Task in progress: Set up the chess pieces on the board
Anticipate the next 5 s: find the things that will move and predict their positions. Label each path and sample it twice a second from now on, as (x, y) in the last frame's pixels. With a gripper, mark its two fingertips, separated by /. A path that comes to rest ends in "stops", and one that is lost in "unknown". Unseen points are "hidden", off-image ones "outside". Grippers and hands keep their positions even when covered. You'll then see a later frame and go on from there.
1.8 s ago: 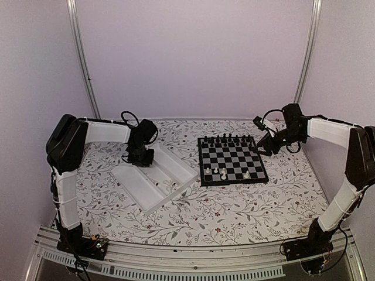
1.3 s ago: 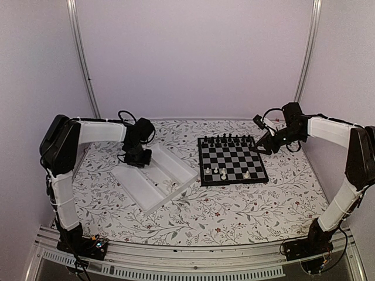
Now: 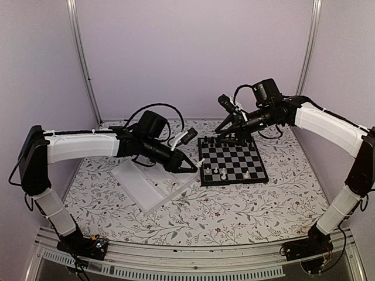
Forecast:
white chess pawn: (200, 163) (205, 158) (206, 158) (216, 155) (226, 152) hidden (231, 170) (230, 170) (230, 170) (230, 170) hidden
white chess piece: (173, 181) (173, 181) (173, 181) (173, 181) (173, 181) (173, 181) (173, 181) (173, 181) (173, 181) (196, 174) hidden
robot's left gripper: (196, 170)/(196, 170) (202, 165)/(203, 165) (204, 164)/(204, 164) (204, 163)/(204, 164) (197, 166)/(198, 167) (197, 167)/(198, 167) (196, 168)/(196, 168) (195, 169)/(195, 169) (194, 170)/(195, 171) (198, 175)/(199, 176) (204, 181)/(205, 181)
robot's right gripper: (215, 142)/(215, 133) (210, 153)/(209, 149) (209, 153)/(208, 152) (208, 154)/(208, 154) (227, 152)/(228, 151) (232, 163)/(233, 162) (231, 168)/(231, 167) (230, 170)/(231, 169) (229, 170)/(231, 167) (226, 161)/(227, 152) (212, 185)/(209, 173)

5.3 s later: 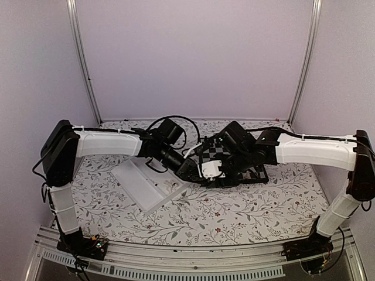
white chess piece: hidden hidden (220, 157) (217, 155) hidden hidden (218, 157) (214, 174) (216, 175) (216, 176) hidden
robot's left gripper: (205, 182)/(205, 182) (205, 184)/(206, 184) (198, 158)/(201, 161) (211, 159)/(216, 161) (217, 156)/(220, 155) (219, 155)/(219, 155) (214, 153)/(214, 154) (213, 174)/(213, 174) (215, 173)/(216, 173) (215, 175)/(216, 176) (214, 175)/(217, 178)
robot's right gripper: (210, 188)/(207, 176) (208, 186)/(207, 182) (219, 164)/(219, 161) (217, 162)/(217, 159) (217, 161)/(218, 158) (219, 162)/(220, 157) (259, 137)/(264, 129) (257, 141)/(262, 133) stops

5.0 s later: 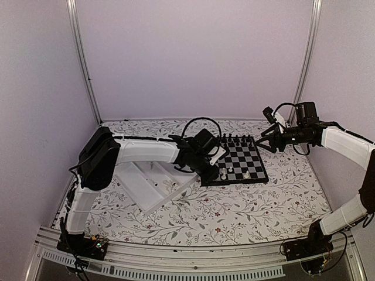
white chess pawn: (151, 164) (151, 164) hidden hidden hidden hidden (189, 174) (194, 176) hidden hidden (223, 156)
robot's left gripper: (214, 175)/(217, 178) (196, 159)/(202, 164) (146, 159)/(153, 161) (146, 165)/(151, 167) (149, 166)/(151, 167) (151, 158)/(152, 158) (179, 171)/(179, 171) (192, 176)/(192, 176) (195, 177)/(195, 177) (195, 179)/(195, 178) (203, 157)/(205, 160)
robot's right gripper: (256, 143)/(262, 135) (256, 144)/(261, 136) (256, 144)/(261, 136) (255, 147)/(260, 139) (255, 148)/(260, 140) (248, 151)/(251, 143) (213, 165)/(211, 150) (201, 183)/(197, 165) (196, 183)/(194, 175) (201, 182)/(200, 178) (224, 157)/(224, 154)

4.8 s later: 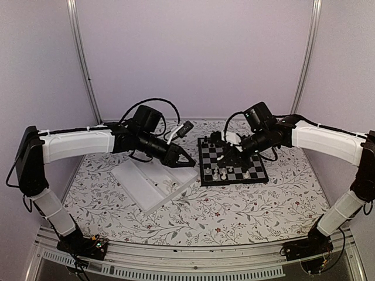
white chess pawn: (220, 158) (228, 151) (230, 149) (238, 150) hidden hidden hidden hidden hidden hidden (238, 170)
robot's left gripper: (193, 164)/(195, 166) (218, 141)/(221, 148) (227, 144)/(229, 151) (234, 147)/(234, 148) (246, 152)/(246, 153) (238, 163)/(238, 164) (237, 166)/(238, 167) (237, 167)/(238, 168) (236, 166)/(239, 170) (238, 143)/(239, 144) (223, 153)/(223, 153)
robot's right gripper: (219, 164)/(218, 161) (225, 158)/(224, 156) (225, 159)/(224, 157) (228, 162)/(226, 156) (262, 163)/(267, 154) (265, 160)/(271, 151) stops

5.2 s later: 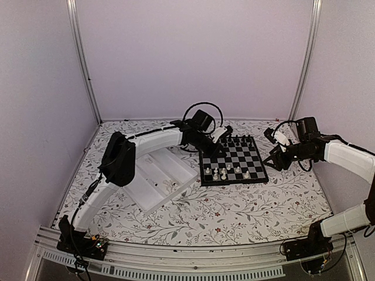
white chess piece: (166, 183) (166, 183) (166, 183) (166, 183) (166, 183) (166, 183) (166, 183) (166, 183) (166, 183) (166, 180) (169, 165)
robot's left gripper: (225, 156)/(225, 156) (229, 162)/(229, 162) (231, 165)/(231, 165) (230, 164)/(231, 164) (198, 126)/(203, 131) (156, 163)/(161, 165) (162, 177)/(168, 181) (163, 180)/(165, 181) (166, 182)/(166, 182) (161, 179)/(161, 179) (165, 163)/(165, 163)
robot's right gripper: (264, 162)/(270, 154) (264, 163)/(270, 154) (264, 163)/(270, 154) (264, 163)/(270, 154) (265, 144)/(272, 134) (255, 134)/(261, 127) (254, 139)/(257, 133) (253, 141)/(256, 135) (251, 143)/(254, 137) (218, 145)/(221, 139) (184, 165)/(188, 161)

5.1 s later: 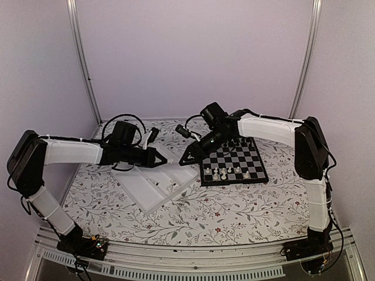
white chess piece: (170, 161) (171, 158) (173, 161) (174, 163) (181, 161) (195, 158) (250, 166) (260, 173) (256, 174) stops
robot's left gripper: (165, 161)/(166, 161) (165, 158)/(166, 158) (169, 162)/(170, 162) (170, 163)/(171, 163) (170, 163)/(171, 163) (167, 153)/(172, 154) (151, 109)/(167, 115) (136, 123)/(155, 128) (138, 115)/(156, 121) (139, 116)/(157, 122) (141, 117)/(158, 124)
robot's right gripper: (181, 164)/(185, 161) (176, 163)/(181, 161) (173, 161)/(176, 160) (173, 162)/(176, 162) (174, 162)/(175, 162) (196, 156)/(197, 156) (252, 164)/(252, 163) (262, 171)/(262, 170) (257, 172)/(257, 171) stops

